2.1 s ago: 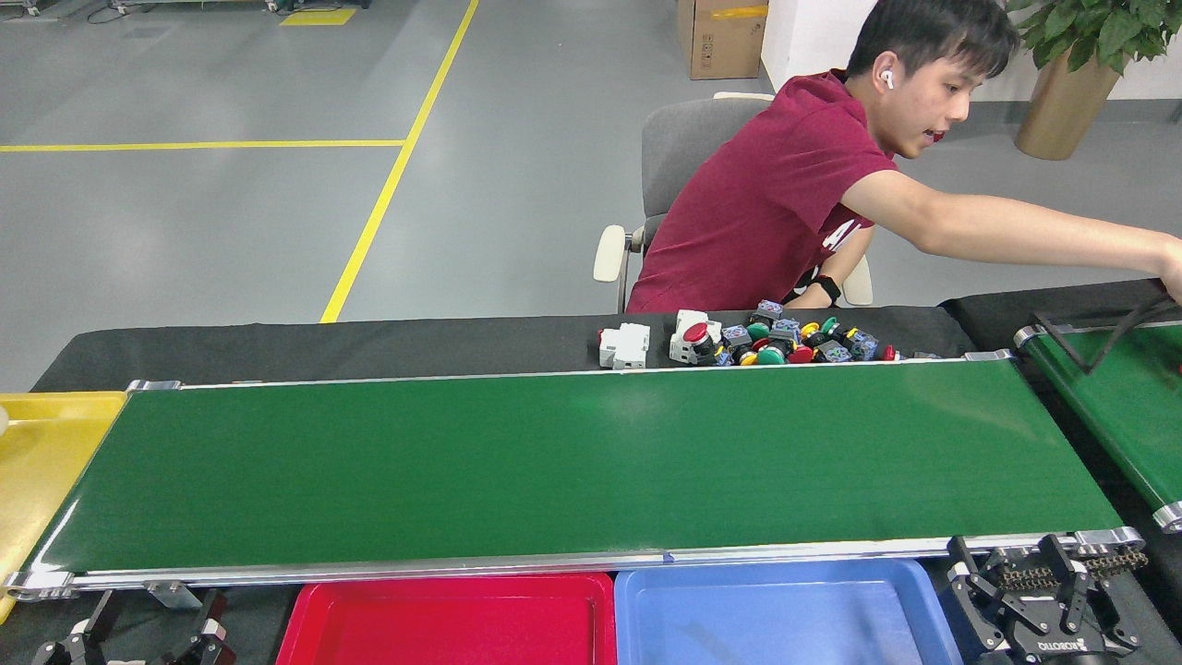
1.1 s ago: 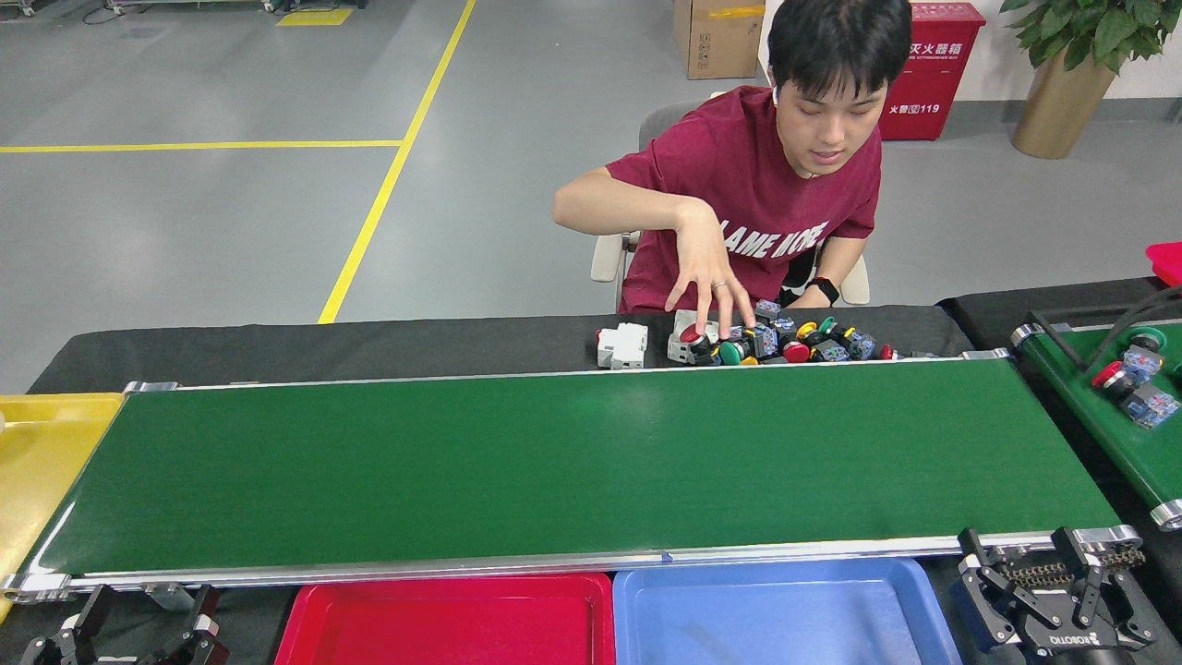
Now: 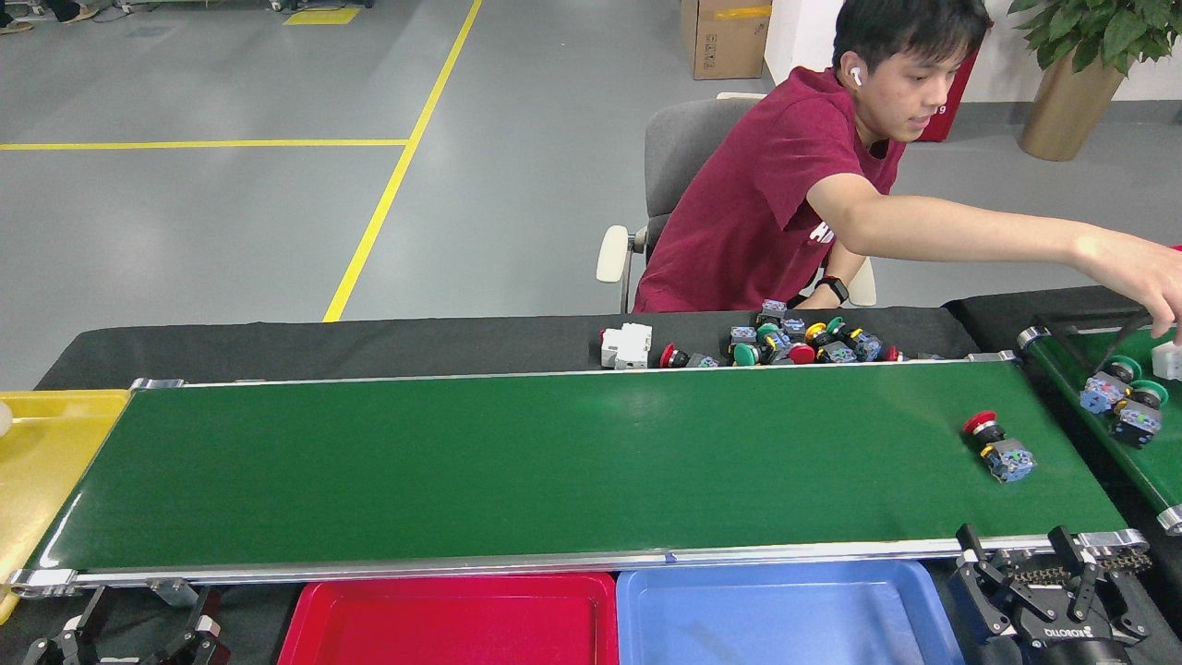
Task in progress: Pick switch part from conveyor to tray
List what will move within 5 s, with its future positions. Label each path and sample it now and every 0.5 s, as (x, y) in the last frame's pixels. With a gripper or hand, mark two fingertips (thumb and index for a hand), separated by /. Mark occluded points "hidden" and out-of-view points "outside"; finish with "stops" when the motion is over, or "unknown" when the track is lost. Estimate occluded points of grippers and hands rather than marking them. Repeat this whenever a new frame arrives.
red push-button switch: (999, 449) (968, 452) (948, 458) (860, 457) (714, 518) (564, 633) (530, 656) (534, 656) (570, 652) (595, 648) (590, 648)
green push-button switch: (1108, 384) (1040, 395) (973, 406) (935, 405) (897, 405) (861, 406) (817, 404) (790, 406) (809, 418) (822, 422) (786, 413)
green push-button switch: (1140, 412) (1059, 442) (1008, 443) (966, 443) (925, 446) (887, 448) (840, 446) (809, 447) (826, 461) (836, 463) (759, 486)
white circuit breaker: (1171, 358) hidden (1176, 432) (1128, 439) (1079, 450) (1040, 457) (993, 454) (964, 457) (987, 489) (997, 510) (948, 502)
yellow push-button switch: (831, 345) (836, 345) (858, 351) (886, 346) (975, 362) (1129, 394) (1107, 409) (1085, 429) (1126, 477) (1145, 509) (1099, 502)
green push-button switch: (855, 340) (864, 343) (904, 353) (921, 337) hidden hidden (1156, 392) (1153, 400) (1173, 441) hidden (1152, 502)
red mushroom-head switch: (885, 355) (895, 356) (896, 358) (905, 347) hidden hidden (1169, 347) (1169, 364) hidden hidden hidden
red push-button switch: (794, 345) (799, 347) (818, 351) (815, 351) (815, 351) (816, 351) (818, 350) (825, 353) (893, 374) (943, 381) (939, 366)
green push-button switch: (768, 320) (775, 321) (795, 325) (794, 325) (793, 325) (794, 325) (791, 334) (790, 338) (848, 349) (900, 355) (895, 355)
red push-button switch: (689, 358) (696, 360) (712, 362) (710, 361) (710, 360) (711, 360) (703, 359) (704, 360) (762, 369) (808, 379) (804, 377)
white circuit breaker: (624, 345) (633, 345) (650, 347) (650, 347) (650, 347) (650, 347) (642, 346) (646, 347) (705, 352) (750, 358) (747, 357)
red push-button switch: (742, 340) (749, 342) (768, 344) (766, 344) (765, 344) (765, 344) (760, 349) (762, 352) (815, 367) (856, 379) (851, 377)
green push-button switch: (754, 351) (761, 353) (777, 356) (777, 357) (776, 357) (776, 357) (752, 358) (749, 360) (808, 374) (854, 386) (852, 385)
yellow push-button switch: (783, 336) (790, 336) (808, 338) (805, 338) (804, 338) (805, 338) (746, 337) (735, 338) (794, 349) (839, 360) (834, 358)
human hand on the left: (1154, 332)/(1180, 338) (869, 359)/(895, 363) (868, 342)/(892, 360) (852, 344)/(877, 357) (912, 337)/(937, 350) (985, 324)/(1015, 332) (819, 338)/(856, 355) (781, 356)/(827, 367) (855, 374)/(903, 390) (920, 377)/(967, 401) (901, 360)/(944, 377)
robot's left gripper: (116, 590)/(211, 590) (120, 588)/(215, 589) (140, 567)/(233, 571) (140, 567)/(233, 570) (140, 566)/(233, 570) (140, 569)/(233, 573) (139, 574)/(232, 578) (141, 575)/(233, 579) (211, 511)/(298, 523) (286, 449)/(364, 469) (283, 457)/(362, 478)
robot's right gripper: (1049, 530)/(964, 529) (1020, 480)/(940, 471) (950, 448)/(949, 448) (892, 411)/(889, 412) (634, 525)/(581, 581) (711, 425)/(648, 463) (972, 482)/(895, 487) (1016, 553)/(938, 560) (892, 500)/(821, 509) (847, 466)/(846, 466) (794, 449)/(792, 449)

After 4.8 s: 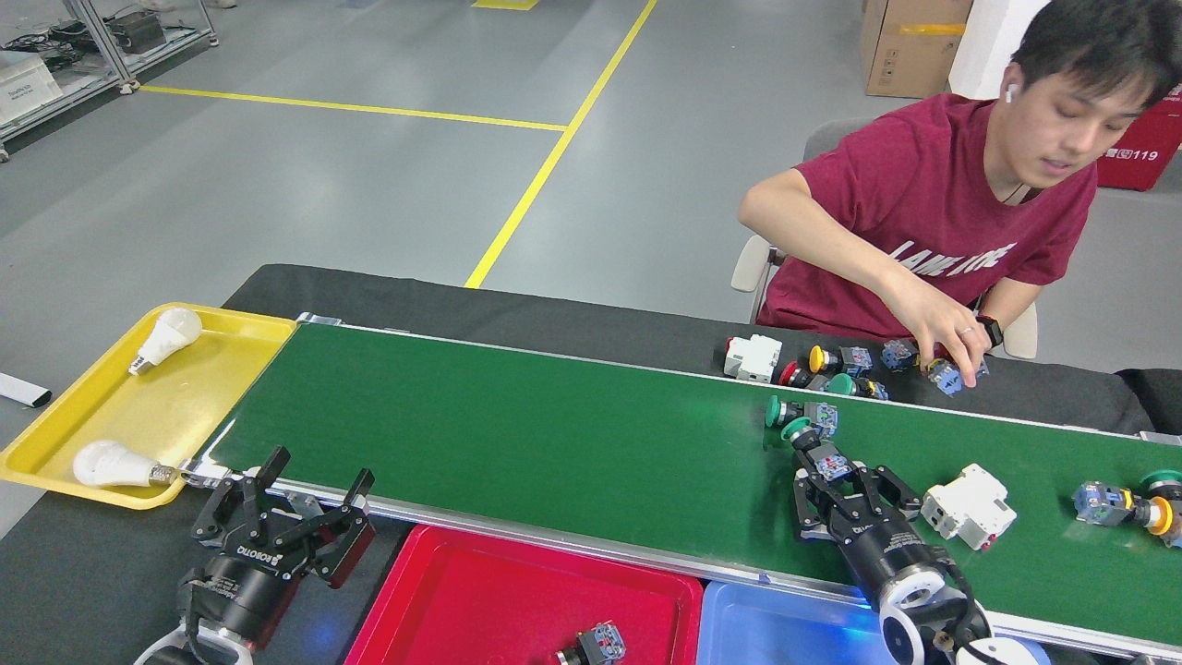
red push-button switch: (593, 648) (585, 649) (574, 657) (545, 662) (541, 662) (550, 658) (560, 655) (563, 654) (534, 657) stops
green push-button switch: (803, 416) (753, 408) (705, 403) (620, 397) (578, 395) (553, 392) (537, 387) (519, 383) (451, 384) (424, 377) (427, 372)
green push-button switch: (818, 453) (643, 552) (591, 613) (562, 625) (558, 625) (567, 622) (577, 619) (581, 617) (551, 619) (527, 613) (523, 611)
white circuit breaker: (968, 506) (910, 493) (857, 484) (767, 464) (721, 460) (691, 459) (665, 455) (634, 452) (557, 451) (516, 451) (491, 453)
yellow push-button switch: (1119, 508) (1059, 489) (1005, 480) (907, 449) (860, 443) (830, 442) (803, 435) (761, 425) (679, 412) (639, 411) (607, 410)
green push-button switch: (1171, 506) (1114, 493) (1057, 483) (955, 448) (908, 441) (879, 441) (858, 439) (829, 428) (733, 427) (642, 601) (615, 663)
red mushroom-head switch: hidden (1161, 468) (1119, 462) (1010, 423) (959, 418) (930, 421) (904, 422) (858, 410) (759, 410) (718, 405) (685, 403)
red push-button switch: (946, 371) (926, 357) (960, 362) hidden (1066, 467) (1042, 472) (1019, 478) (986, 478) (897, 454) (853, 451) (820, 451)
green push-button switch: (901, 355) (885, 357) (942, 362) hidden (1165, 423) (1137, 444) (1129, 456) (1102, 462) (1005, 432) (961, 430) (931, 432)
red push-button switch: (809, 379) (794, 375) (782, 373) (736, 363) (728, 361) (844, 404) (1128, 517) (1093, 516) (997, 482) (952, 480) (916, 484)
white circuit breaker: (752, 358) (737, 355) (726, 353) (678, 349) (674, 345) (687, 338) hidden hidden (1121, 449) (1084, 448) (1054, 451)
red push-button switch: (857, 379) (839, 373) (798, 363) (743, 354) (737, 353) (745, 356) (753, 364) (759, 364) (719, 343) (804, 320) (1171, 344)
green push-button switch: (857, 386) (842, 382) (833, 379) (781, 367) (773, 364) (786, 367) (799, 370) (804, 371) (751, 354) (842, 326) hidden
yellow push-button switch: (840, 360) (822, 355) (799, 352) (747, 343) (739, 342) (751, 343) (764, 346) (769, 347) (732, 340) (823, 318) hidden
human hand on the left: (925, 366)/(970, 384) (855, 349)/(898, 364) (964, 368)/(1009, 387) (1019, 379)/(1064, 406) (668, 323)/(689, 339) (795, 335)/(806, 351) (1103, 352)/(1120, 364) (824, 333)/(850, 354) (683, 350)/(707, 360) (787, 328)/(818, 337) (1162, 340)/(1180, 345)
human hand on the right: outside (922, 288)/(963, 350) (984, 342)/(988, 375) outside (973, 250)/(993, 237) (893, 287)/(881, 281) (891, 324)/(883, 335) (896, 326)/(886, 337) (853, 311)/(843, 321) stops
robot's left gripper: (288, 450)/(366, 471) (276, 462)/(354, 482) (279, 469)/(357, 489) (414, 447)/(492, 475) (506, 401)/(578, 426) (509, 391)/(576, 409) (501, 382)/(566, 396) (487, 384)/(552, 396) (426, 391)/(493, 395) (423, 381)/(441, 381) (436, 376)/(447, 376)
robot's right gripper: (817, 456)/(816, 456) (673, 535)/(618, 594) (707, 510)/(646, 555) (981, 537)/(901, 543) (1017, 571)/(934, 568) (941, 494)/(863, 489) (896, 441)/(828, 438) (810, 428)/(809, 429) (717, 414)/(715, 416) (586, 536)/(534, 601) (869, 435)/(802, 450)

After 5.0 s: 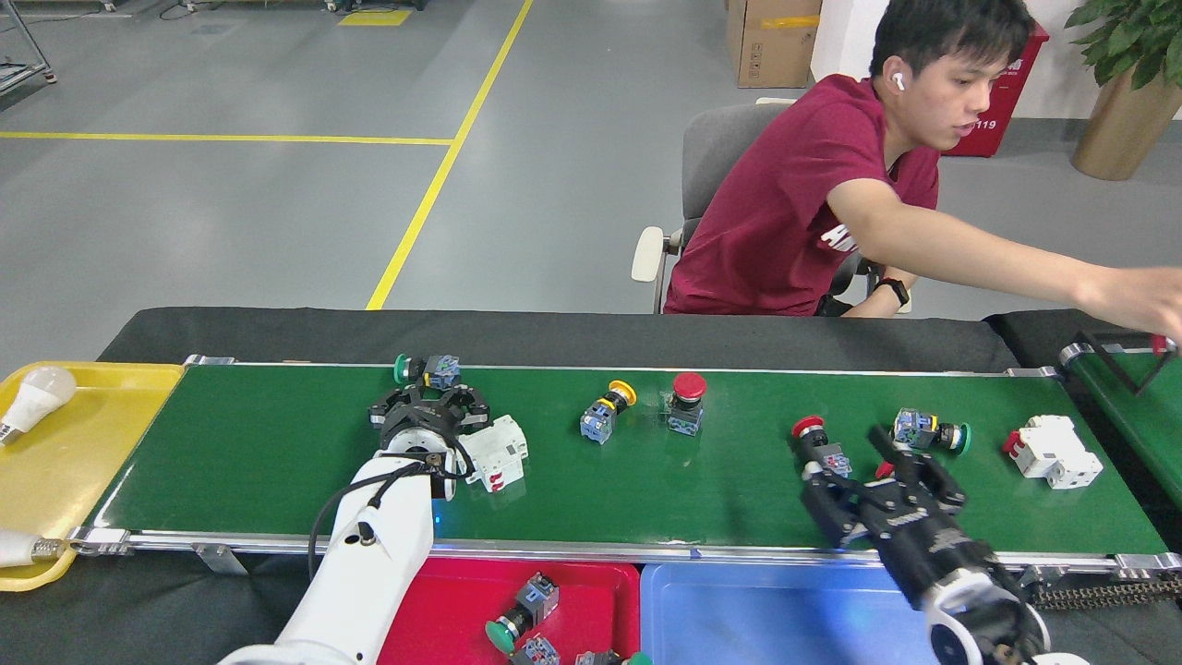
red push-button switch: (532, 659) (539, 662) (556, 662) (571, 660) (572, 659) (571, 659) hidden hidden hidden hidden hidden
green push-button switch: (427, 371) (508, 510) (506, 580) (492, 588) (496, 586) (495, 584) (492, 585) (473, 592) (477, 592) (510, 582) (540, 574)
green push-button switch: (523, 611) (529, 613) (551, 610) (572, 607) (574, 606) (572, 606) (568, 605) (549, 609) (554, 609) (586, 603) (612, 599)
white circuit breaker: (491, 453) (457, 453) (444, 445) (438, 434) (407, 429) (373, 425) (347, 417) (317, 415) (457, 474) (704, 554) (727, 572)
yellow push-button switch: (608, 410) (576, 411) (565, 409) (558, 403) (527, 399) (492, 396) (455, 393) (401, 399) (376, 394) (387, 377) (403, 359)
red mushroom-head switch: (685, 403) (654, 404) (644, 405) (636, 403) (603, 400) (566, 395) (528, 392) (468, 395) (439, 390) (449, 375) (461, 362)
red push-button switch: (820, 451) (788, 455) (777, 462) (766, 465) (730, 461) (688, 455) (647, 450) (587, 448) (556, 444) (559, 436) (562, 426)
green push-button switch: (931, 432) (903, 436) (895, 446) (888, 455) (852, 452) (808, 446) (766, 442) (705, 436) (674, 432) stops
red push-button switch: (916, 484) (884, 488) (872, 498) (860, 503) (794, 515) (673, 569) (621, 614) (602, 619) (605, 621) (636, 616) (659, 618)
white circuit breaker: (1055, 451) (1025, 457) (1020, 475) (1014, 490) (976, 488) (931, 481) (886, 475) (821, 462) (787, 459) stops
red push-button switch: (1171, 344) (1159, 409) (1148, 477) (1138, 517) (1102, 516) (1055, 507) (1007, 502) (938, 483) (902, 481) (908, 497) (904, 506)
green push-button switch: hidden hidden (1180, 484) (1175, 502) (1143, 511) (1101, 505) (1053, 499) (983, 479) (948, 477) (954, 496) (953, 510)
yellow push-button switch: hidden hidden hidden hidden hidden (1148, 508) (1103, 505) (1030, 482) (996, 482) (1006, 504) (1005, 520)
human hand on the left: (1164, 340)/(1180, 345) (930, 290)/(952, 291) (790, 301)/(812, 303) (757, 322)/(779, 328) (755, 322)/(777, 328) (752, 321)/(774, 327) (749, 321)/(771, 326) (720, 316)/(742, 323) (726, 318)/(748, 325) (769, 325)/(791, 331) (811, 334)/(833, 342)
human hand on the right: (853, 308)/(844, 320) (861, 310)/(852, 321) (877, 317)/(867, 329) (895, 326)/(884, 339) (900, 328)/(888, 341) (900, 327)/(889, 340) (891, 326)/(880, 338) (861, 316)/(850, 329) (868, 318)/(857, 331) (918, 334)/(906, 347) (965, 352)/(953, 365)
robot's left gripper: (436, 377)/(446, 377) (502, 490)/(516, 503) (426, 535)/(487, 593) (309, 509)/(389, 529) (316, 461)/(393, 474) (331, 432)/(404, 439) (334, 407)/(364, 406) (295, 418)/(296, 418) (365, 449)/(365, 450) (701, 552)/(702, 553) (713, 566)/(714, 569)
robot's right gripper: (867, 435)/(800, 451) (1044, 582)/(961, 577) (996, 560)/(920, 562) (887, 494)/(830, 499) (794, 499)/(793, 500) (659, 557)/(603, 615) (736, 503)/(675, 547) (1028, 519)/(945, 521) (1047, 563)/(962, 557) (861, 491)/(785, 501) (792, 461)/(790, 461)

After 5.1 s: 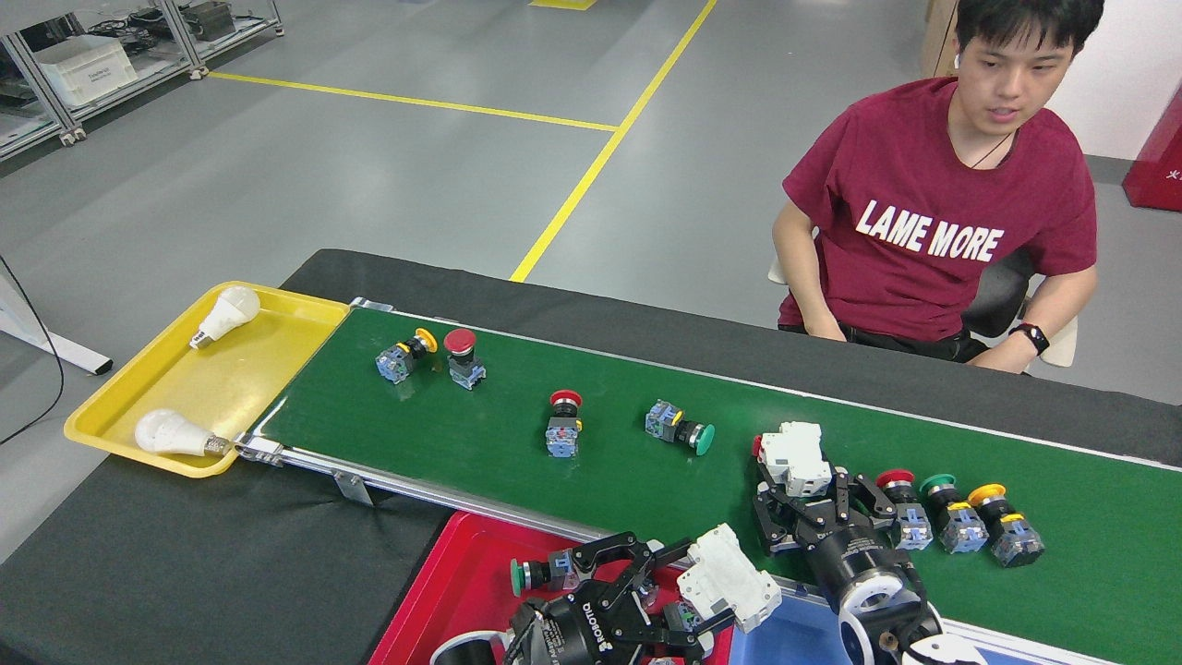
green push-button switch: (547, 573) (527, 579) (485, 593) stops
green push-button switch: (619, 598) (601, 601) (563, 611) stops
white circuit breaker: (730, 578) (680, 583) (683, 611) (709, 661) hidden hidden hidden hidden hidden hidden hidden
yellow push-button switch: (406, 355) (347, 357) (249, 380) (210, 380) (177, 379) (165, 378) (167, 374) (171, 371) (163, 376) stops
red mushroom-head switch: (464, 358) (406, 359) (309, 376) (274, 375) (248, 370) (217, 372) (189, 389) (197, 385) (186, 389) stops
red push-button switch: (563, 423) (504, 420) (416, 430) (378, 429) (349, 425) (320, 419) (289, 412) (262, 407) (220, 406) (176, 424) (149, 434)
green push-button switch: (680, 427) (620, 419) (533, 419) (494, 416) (466, 413) (436, 409) (403, 403) (375, 398) (331, 397) (297, 394) (261, 391)
red push-button switch: (665, 619) (644, 621) (614, 622) stops
white circuit breaker: (792, 458) (920, 435) (1160, 556) (1132, 588) (1031, 614) (945, 649) (928, 661) (931, 661) (923, 658) stops
red push-button switch: (903, 508) (838, 495) (747, 475) (707, 471) (673, 467) (637, 464) (598, 459) (566, 453) (518, 450) (487, 440) (471, 432)
green push-button switch: (953, 514) (888, 494) (792, 468) (749, 464) (715, 461) (680, 457) (642, 453) (608, 449) (562, 444) (524, 440) (498, 443)
yellow push-button switch: (1005, 525) (939, 503) (838, 474) (795, 468) (761, 466) (725, 463) (687, 459) (652, 453) (605, 448) (565, 444) (536, 436)
human hand on the left: (822, 336)/(844, 345) (796, 329)/(818, 338) (737, 318)/(759, 325) (734, 318)/(756, 326) (740, 319)/(761, 327) (742, 320)/(763, 327) (743, 320)/(763, 327) (746, 320)/(766, 327) (693, 317)/(715, 322) (624, 308)/(648, 315) (539, 303)/(563, 312)
human hand on the right: (977, 357)/(964, 369) (946, 343)/(933, 356) (879, 320)/(868, 333) (877, 320)/(865, 333) (884, 322)/(873, 335) (887, 324)/(876, 337) (889, 325)/(878, 338) (894, 327)/(883, 340) (832, 318)/(822, 332) (743, 307)/(744, 325) (664, 301)/(671, 318)
robot's left gripper: (712, 574)/(714, 577) (663, 582)/(664, 584) (665, 608)/(669, 614) outside outside (396, 536)/(468, 572) (345, 458)/(420, 486) (400, 456)/(469, 484) (486, 462)/(552, 493) (480, 443)/(545, 469) (483, 425)/(502, 429)
robot's right gripper: (790, 462)/(789, 462) (921, 432)/(919, 432) (1178, 563)/(1173, 564) (1159, 604)/(1152, 605) (1047, 616)/(1031, 621) (1002, 627)/(945, 659) (1100, 554)/(1041, 575) (1168, 556)/(1086, 540) (1127, 595)/(1042, 577) (1124, 600)/(1035, 582) (1123, 601)/(1034, 583)

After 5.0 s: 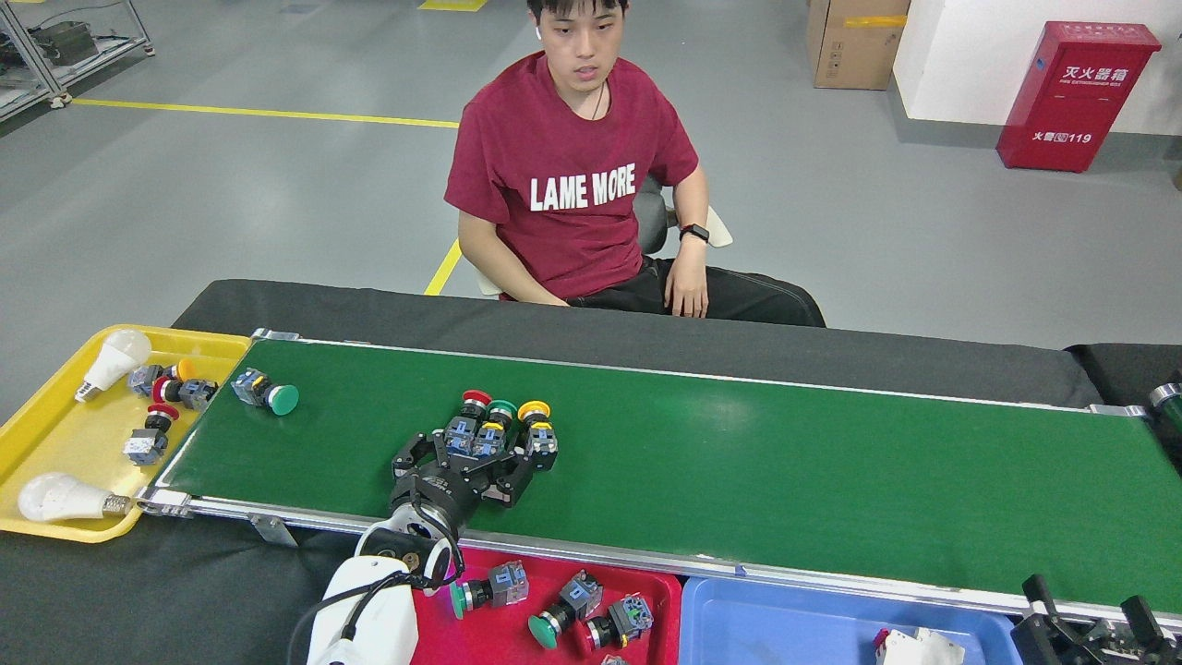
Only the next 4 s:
green push-button switch: (489, 589) (489, 591) (493, 589) (483, 592) (475, 595) (464, 598) (464, 598) (457, 602) (435, 611)
green push-button switch: (565, 610) (565, 610) (572, 610) (566, 607) (559, 606) (551, 608) (549, 608) (543, 609) (522, 615)
yellow push-button switch: (159, 377) (157, 379) (164, 375) (149, 383) (133, 390) (115, 399) (113, 399) (104, 406) (59, 429)
red mushroom-head switch: (185, 390) (183, 392) (186, 388) (172, 396) (159, 403) (141, 412) (139, 412) (130, 417) (89, 440)
red push-button switch: (150, 434) (148, 434) (155, 431) (131, 441) (111, 449) (95, 460) (91, 460) (84, 467) (37, 497)
green push-button switch: (264, 392) (231, 388) (199, 386) (164, 426) (142, 449) (124, 460) (122, 460) (113, 465) (69, 492)
red push-button switch: (615, 623) (615, 624) (620, 624) (610, 624) (602, 624) (591, 624) (589, 624) (584, 626) (564, 628)
white circuit breaker: (922, 658) (922, 658) (927, 661) (915, 655) (907, 650) (894, 645) (892, 643) (885, 641) (862, 630)
red push-button switch: (465, 423) (532, 530) (527, 654) hidden hidden hidden hidden hidden hidden
green push-button switch: (493, 432) (547, 551) (593, 658) hidden hidden hidden hidden hidden hidden
yellow push-button switch: (537, 434) (522, 459) (494, 455) (445, 453) (398, 453) (345, 453) (333, 460) (398, 640) (401, 663)
human hand on the left: (545, 303)/(569, 312) (480, 299)/(502, 310) (473, 299)/(495, 310) (459, 301)/(481, 312) (447, 301)/(469, 312) (433, 305)/(455, 316) (430, 305)/(452, 316) (477, 272)/(492, 288) (113, 428)/(26, 461)
human hand on the right: (667, 301)/(674, 318) (630, 301)/(637, 316) (630, 301)/(637, 316) (618, 301)/(627, 316) (607, 301)/(617, 316) (593, 301)/(603, 316) (591, 301)/(600, 316) (588, 301)/(597, 316) (557, 305)/(567, 319)
robot's left gripper: (478, 425)/(510, 433) (531, 505)/(536, 508) (487, 584)/(549, 645) (317, 551)/(393, 573) (356, 461)/(430, 476) (310, 444)/(384, 449) (337, 448)/(346, 448) (361, 586)/(426, 632) (163, 596)/(250, 592)
robot's right gripper: (1123, 601)/(1034, 583) (1123, 604)/(1034, 585) (1123, 601)/(1034, 582) (1122, 600)/(1033, 581) (1097, 589)/(1010, 573) (1092, 582)/(1006, 567) (1088, 582)/(1002, 568) (1087, 580)/(1001, 566) (1062, 539)/(975, 530)

